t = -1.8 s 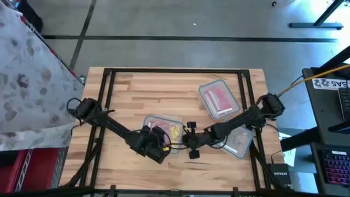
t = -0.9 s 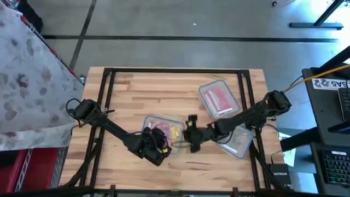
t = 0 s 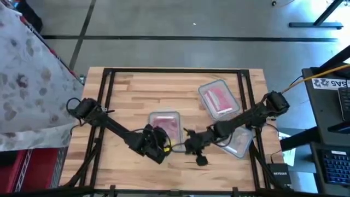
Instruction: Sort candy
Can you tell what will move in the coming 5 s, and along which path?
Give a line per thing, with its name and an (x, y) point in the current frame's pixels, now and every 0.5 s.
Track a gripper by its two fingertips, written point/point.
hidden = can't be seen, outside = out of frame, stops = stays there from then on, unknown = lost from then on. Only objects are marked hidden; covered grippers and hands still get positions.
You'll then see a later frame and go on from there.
container with purple and yellow candy: (165, 132) (165, 132) (164, 134) (168, 138) (168, 143) (167, 142) (167, 141) (164, 140) (161, 137) stops
left gripper: (153, 138)/(156, 140) (153, 138)/(156, 140) (153, 139)/(155, 141) (155, 141)/(158, 143) (154, 144)/(157, 145) (154, 142)/(157, 144) (154, 141)/(157, 143) (151, 140)/(154, 142) (148, 138)/(151, 140) stops
right gripper: (184, 142)/(185, 144) (182, 129)/(182, 131) (178, 130)/(178, 132) (181, 119)/(181, 121) (182, 118)/(182, 120) (183, 132)/(183, 134) (183, 128)/(183, 130) (182, 121)/(182, 124) (182, 124)/(182, 126) (181, 125)/(181, 127) (179, 125)/(179, 127)

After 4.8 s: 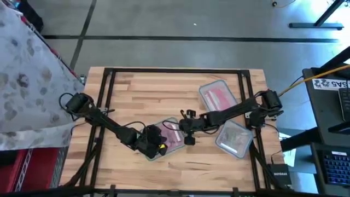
container with purple and yellow candy: (163, 139) (158, 131) (155, 126) (154, 127) (150, 127) (146, 125) (144, 124) stops
container with pink candy: (219, 100) (219, 100) (219, 100) (219, 100) (219, 100) (219, 100) (211, 103) (199, 110) (188, 116) (183, 119) (177, 122)
right gripper: (180, 125)/(180, 127) (178, 124)/(178, 127) (176, 125)/(176, 127) (171, 129)/(171, 132) (172, 124)/(172, 127) (197, 108)/(197, 111) (211, 104)/(211, 106) (207, 109)/(207, 111) (203, 114)/(203, 116) (197, 117)/(197, 119) (191, 120)/(191, 122)

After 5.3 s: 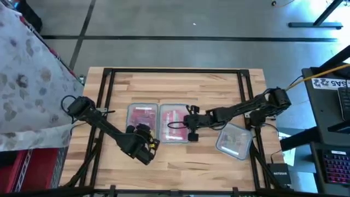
square container with silver candy: (234, 141) (234, 141) (233, 141) (227, 138) (209, 129) (208, 126) (207, 124) (207, 122) (204, 122) (205, 124) (207, 124)
left gripper: (141, 137)/(143, 138) (138, 138)/(141, 140) (138, 139)/(141, 141) (139, 140)/(142, 141) (140, 140)/(143, 141) (140, 140)/(143, 141) (140, 140)/(143, 141) (140, 140)/(143, 141) (141, 139)/(144, 140) (143, 134)/(145, 135) (137, 122)/(138, 124)
right gripper: (188, 121)/(188, 124) (192, 124)/(192, 127) (220, 133)/(221, 135) (230, 142)/(231, 144) (214, 135)/(215, 137) (212, 135)/(213, 136) (209, 134)/(210, 136) (208, 130)/(209, 132) (207, 128)/(208, 130) (212, 124)/(213, 125) (219, 121)/(219, 122)

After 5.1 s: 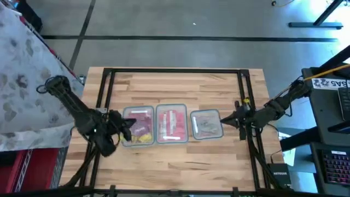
left gripper: (135, 119)/(136, 121) (132, 106)/(132, 108) (130, 103)/(130, 104) (130, 103)/(130, 105) (131, 105)/(131, 106) (129, 107)/(129, 109) (126, 110)/(126, 112) (127, 111)/(127, 113) (133, 111)/(133, 112) (136, 112)/(136, 113) (136, 111)/(136, 113)
right gripper: (220, 120)/(220, 122) (218, 117)/(218, 119) (216, 113)/(217, 114) (216, 109)/(216, 110) (215, 108)/(215, 109) (214, 108)/(214, 109) (214, 108)/(214, 109) (215, 107)/(215, 109) (216, 108)/(216, 110) stops

